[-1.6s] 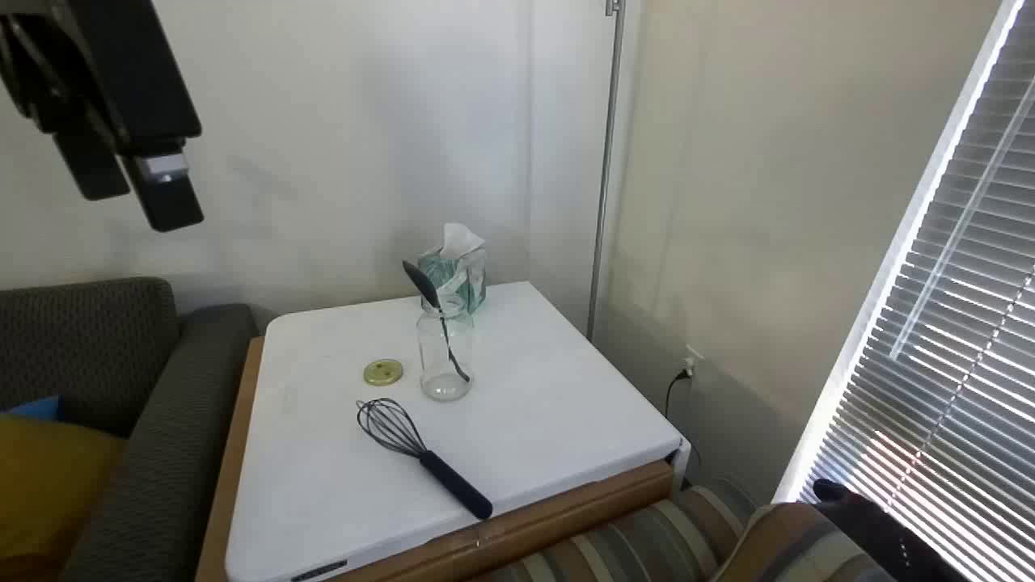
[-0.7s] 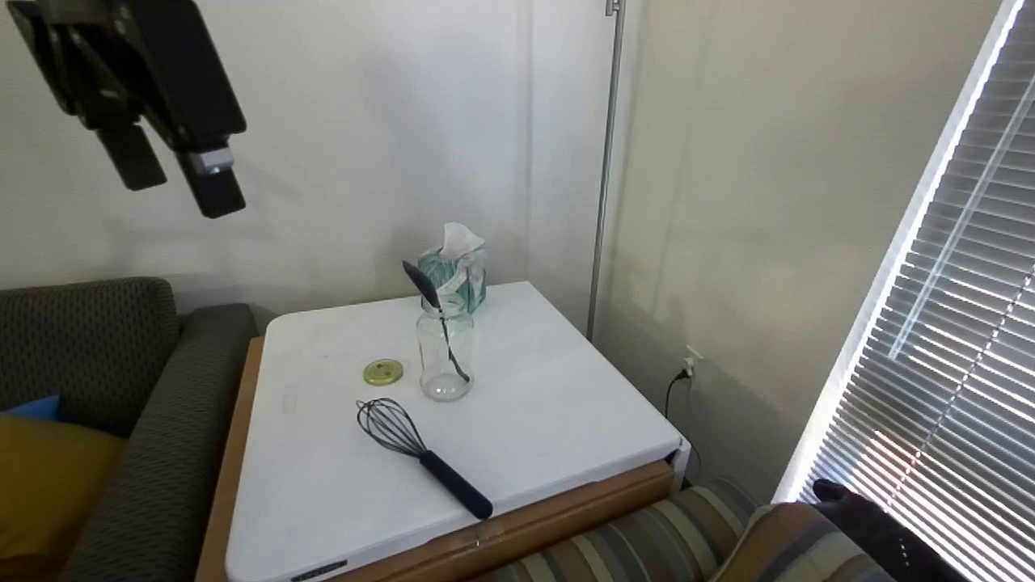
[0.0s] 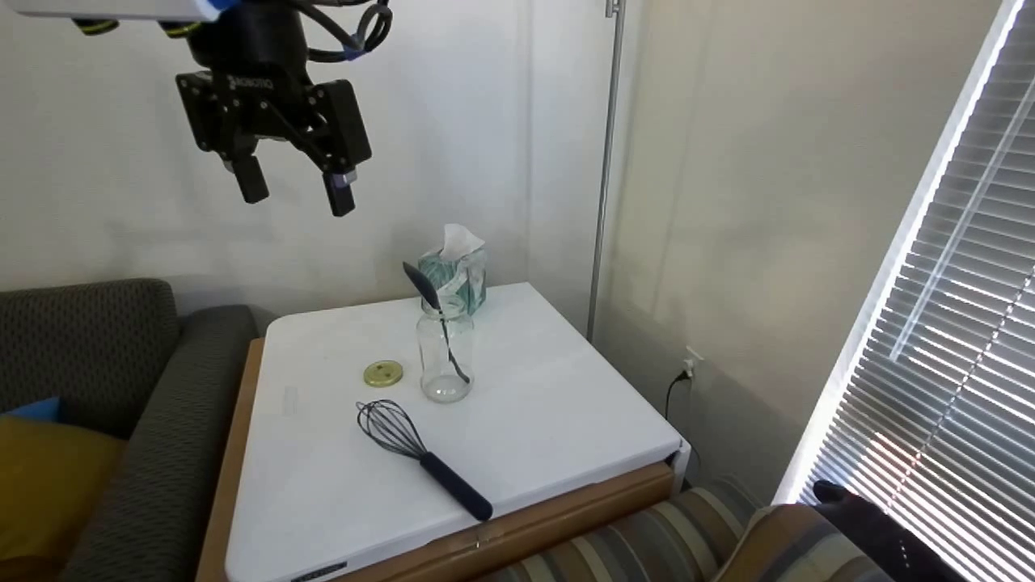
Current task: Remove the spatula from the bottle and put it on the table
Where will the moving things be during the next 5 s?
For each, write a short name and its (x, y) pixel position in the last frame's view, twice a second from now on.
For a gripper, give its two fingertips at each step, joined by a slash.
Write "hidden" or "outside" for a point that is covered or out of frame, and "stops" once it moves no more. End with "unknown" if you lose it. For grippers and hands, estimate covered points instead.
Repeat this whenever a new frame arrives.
black spatula: (438, 320) (438, 320) (438, 320) (438, 320) (438, 320) (438, 320) (438, 320) (438, 320) (438, 323) (429, 319) (417, 314)
clear glass jar: (445, 349) (445, 349) (445, 349) (445, 349) (445, 349) (445, 349) (445, 349) (445, 349) (441, 350) (429, 352) (413, 354)
gripper: (341, 210)/(261, 198) (339, 202)/(255, 193) (389, 226)/(306, 230) (467, 226)/(403, 247) (478, 216)/(422, 237) (445, 214)/(386, 230) (438, 246)/(380, 260) (435, 263)/(383, 276) (427, 277)/(403, 284) (432, 269)/(423, 272) (432, 266)/(429, 268)

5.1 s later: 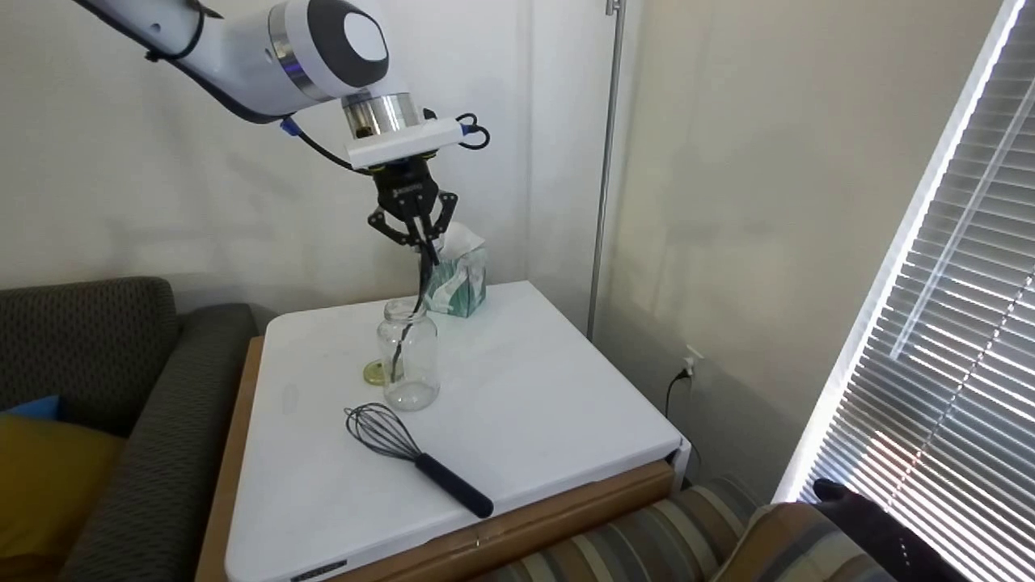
black spatula: (414, 312) (432, 273) (449, 234) (467, 200) (493, 171) (480, 215) (421, 273) (347, 320) (262, 323) (292, 316) (322, 309)
clear glass jar: (409, 354) (424, 349) (439, 343) (450, 339) stops
gripper: (434, 265)/(430, 266) (442, 240)/(439, 241) (452, 184)/(448, 186) (469, 138)/(465, 141) (484, 100)/(481, 104) (480, 116)/(476, 120) (460, 190)/(454, 193) (393, 268)/(387, 268) (317, 302)/(312, 300) (319, 304)/(314, 302) (353, 299)/(350, 297)

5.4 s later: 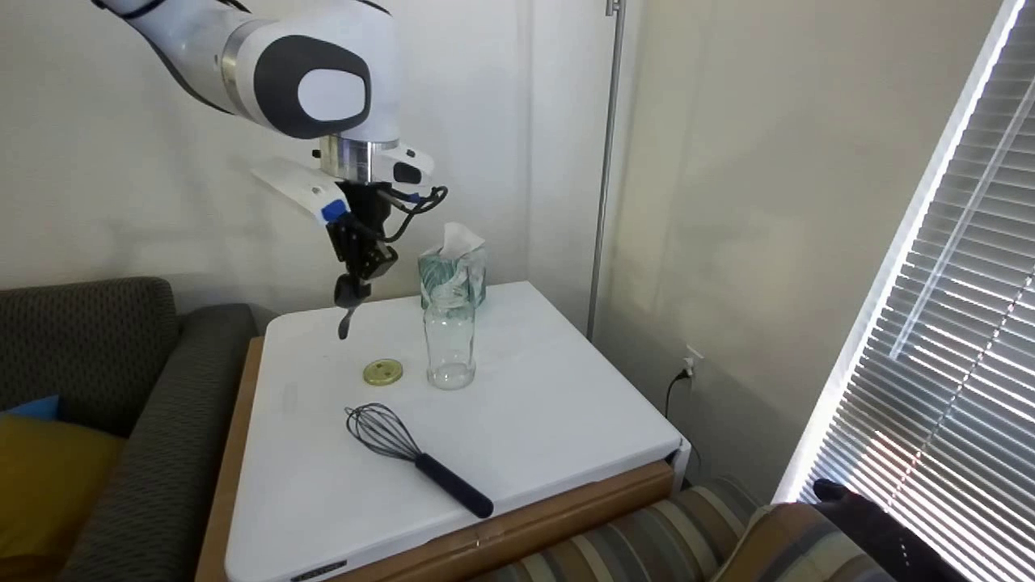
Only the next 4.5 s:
black spatula: (346, 304) (336, 309) (326, 314) (322, 315) (320, 331) (320, 344) (329, 343) stops
gripper: (362, 296)/(360, 294) (351, 296)/(349, 294) (340, 306)/(338, 304) (335, 309)/(333, 307) (334, 314)/(332, 312) (336, 323)/(325, 310) (337, 324)/(327, 312) (372, 282)/(332, 263) (360, 201)/(291, 188) (354, 190)/(281, 178)

